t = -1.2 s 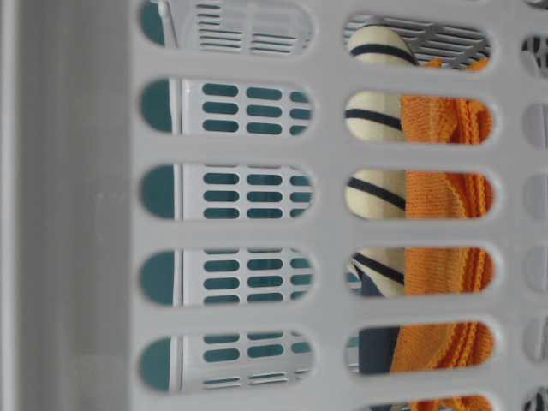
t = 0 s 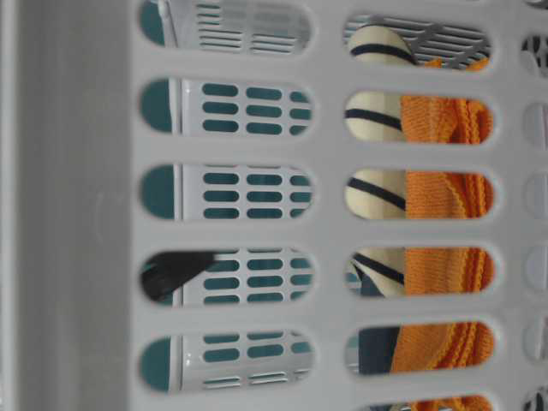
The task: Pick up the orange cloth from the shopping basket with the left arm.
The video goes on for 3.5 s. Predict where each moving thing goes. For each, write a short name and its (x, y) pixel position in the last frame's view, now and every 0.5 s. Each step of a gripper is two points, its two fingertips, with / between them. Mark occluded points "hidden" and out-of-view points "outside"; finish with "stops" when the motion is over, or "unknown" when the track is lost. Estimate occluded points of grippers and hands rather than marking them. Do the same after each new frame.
orange cloth: (447, 240) (447, 240) (450, 241) (411, 243) (261, 237) hidden hidden hidden
black robot gripper: (212, 233)/(219, 255) (397, 204)/(379, 235) (482, 218)/(491, 254) (447, 209)/(444, 228) (293, 206)/(289, 224) outside outside outside

